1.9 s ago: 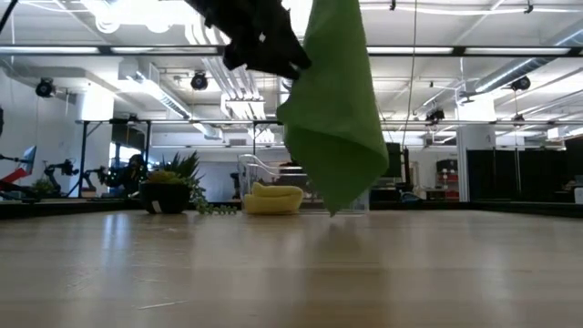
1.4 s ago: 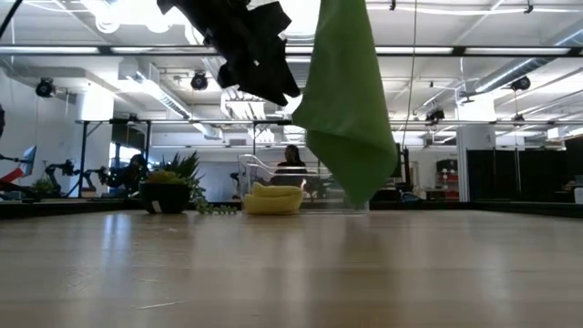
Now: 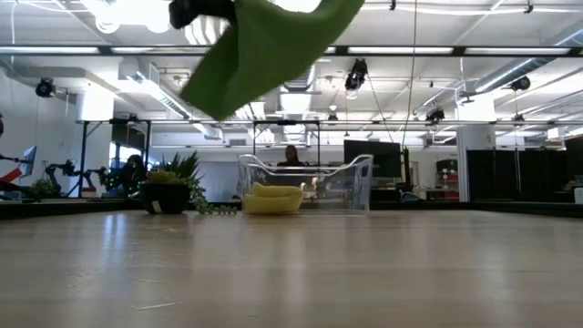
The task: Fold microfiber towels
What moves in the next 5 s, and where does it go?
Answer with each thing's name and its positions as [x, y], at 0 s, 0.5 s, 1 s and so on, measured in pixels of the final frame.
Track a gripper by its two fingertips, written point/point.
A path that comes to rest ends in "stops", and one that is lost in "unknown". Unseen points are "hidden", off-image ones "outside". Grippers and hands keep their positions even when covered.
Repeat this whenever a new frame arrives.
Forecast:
green microfiber towel: [271, 38] [279, 65] [287, 92] [320, 125] [386, 134] [380, 131] [376, 130] [375, 130] [375, 130] [377, 129] [363, 121]
robot's left gripper: [240, 17]/[240, 17] outside [260, 55]/[260, 54] [279, 52]/[280, 41] [298, 82]/[302, 70] [336, 130]/[341, 123] [330, 161]/[337, 156] [325, 168]/[333, 163] [327, 175]/[335, 169] [333, 187]/[338, 183] [289, 121]/[289, 121]

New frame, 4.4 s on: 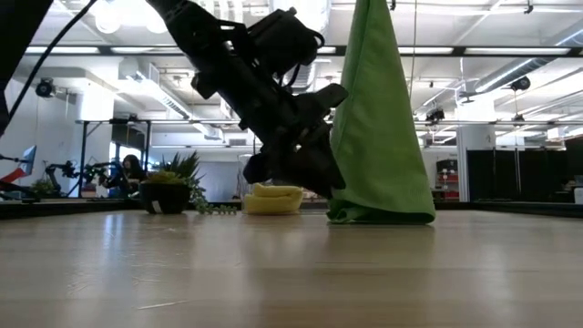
green microfiber towel: [379, 130] [369, 126] [340, 104] [310, 83] [290, 59] [291, 114] [305, 196] [305, 219] [306, 228] stops
robot's left gripper: [331, 192]/[339, 187] [306, 145]/[306, 145] [219, 3]/[219, 3] [173, 3]/[173, 3] outside outside [148, 103]/[148, 103] [184, 141]/[184, 141] [201, 185]/[201, 185] [170, 193]/[170, 193] [179, 190]/[180, 190]
robot's right gripper: outside outside outside outside outside outside [487, 105]/[487, 105] [464, 165]/[464, 165] [435, 176]/[435, 176] [452, 193]/[452, 193] [445, 194]/[446, 194]

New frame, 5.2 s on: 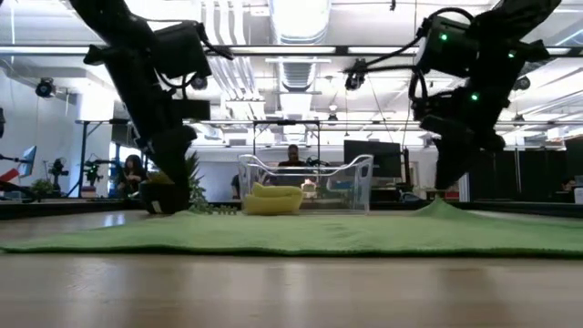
green microfiber towel: [310, 231] [310, 231] [310, 231] [310, 231] [310, 231] [311, 231] [309, 232] [309, 233] [317, 217] [322, 191] [328, 193]
robot's left gripper: [180, 183]/[184, 186] [176, 150]/[187, 139] [139, 130]/[134, 104] [40, 156]/[10, 145] [40, 228]/outside [49, 244]/[3, 251] [22, 252]/[9, 254] [5, 258]/[5, 258] [11, 209]/[11, 209] [34, 123]/[34, 123] [106, 148]/[106, 148]
robot's right gripper: [437, 190]/[441, 190] [401, 98]/[406, 107] [466, 62]/[459, 81] [565, 110]/[540, 123] outside/[561, 191] outside/[568, 218] outside outside outside outside [543, 157]/[543, 157]

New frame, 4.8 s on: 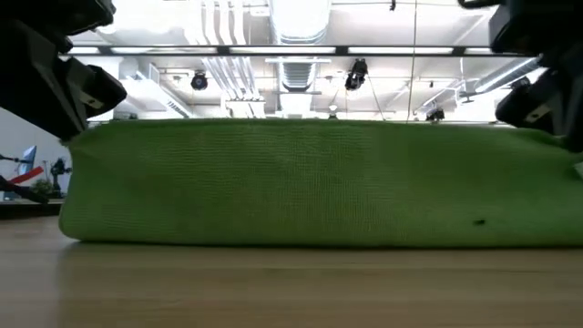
green microfiber towel: [326, 188] [331, 201] [335, 213] [337, 215] [339, 212] [339, 214] [339, 220] stops
robot's left gripper: [84, 137]/[84, 137] [140, 161]/[140, 161] [161, 178]/[161, 178] [180, 189]/[180, 189] [185, 173]/[185, 173] [189, 183]/[189, 183] [191, 177]/[195, 177] [199, 120]/[202, 107] [172, 96]/[174, 81] [152, 166]/[158, 150] [137, 216]/[150, 203]
robot's right gripper: [571, 151]/[571, 151] [525, 168]/[525, 168] [501, 182]/[501, 182] [468, 189]/[468, 189] [474, 185]/[474, 185] [472, 192]/[472, 192] [448, 174]/[452, 176] [436, 95]/[437, 107] [422, 55]/[421, 69] [411, 58]/[410, 73] [389, 62]/[388, 76]

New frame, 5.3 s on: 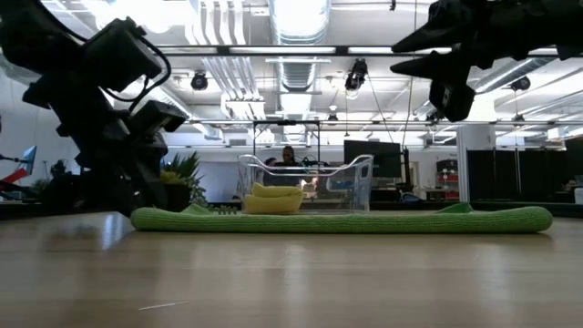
green microfiber towel: [339, 221] [339, 221] [329, 221] [319, 221] [312, 221] [312, 221] [318, 219] [323, 213] [335, 206] [349, 204] [363, 203]
robot's left gripper: [142, 233]/[157, 222] [146, 242]/[161, 231] [159, 241]/[165, 236] [151, 224]/[151, 224] [151, 221]/[151, 221] [153, 219]/[153, 219] [168, 186]/[168, 186] [185, 163]/[185, 163] [219, 128]/[219, 128] [283, 129]/[283, 129] [341, 133]/[341, 133]
robot's right gripper: [391, 55]/[391, 70] [392, 54]/[391, 69] [393, 54]/[392, 69] [392, 70]/[391, 84] [307, 159]/[310, 168] [290, 234]/[291, 235] [288, 226]/[288, 226] [279, 161]/[281, 165] [317, 128]/[318, 131] [423, 101]/[423, 107] [443, 87]/[442, 92]

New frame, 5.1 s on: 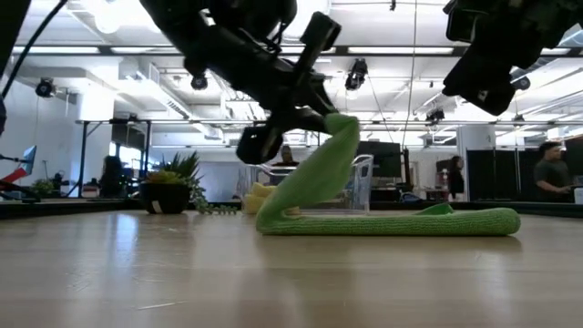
green microfiber towel: [366, 202] [378, 203] [389, 208] [394, 210] [397, 215] stops
robot's left gripper: [349, 133]/[349, 133] [373, 137]/[373, 137] [394, 152]/[394, 152] [404, 162]/[405, 161] [389, 158]/[406, 134] [300, 117]/[304, 98] [278, 126]/[259, 135] [276, 182]/[277, 178] [284, 183]/[288, 176] [287, 214]/[293, 208] [270, 218]/[284, 204]
robot's right gripper: [445, 88]/[444, 93] [449, 92]/[447, 98] [451, 95]/[450, 100] [453, 98]/[452, 103] [453, 98]/[452, 103] [450, 52]/[446, 60] [487, 101]/[453, 120] [410, 154]/[405, 163] [429, 199]/[429, 199] [436, 230]/[436, 230] [439, 227]/[439, 227]

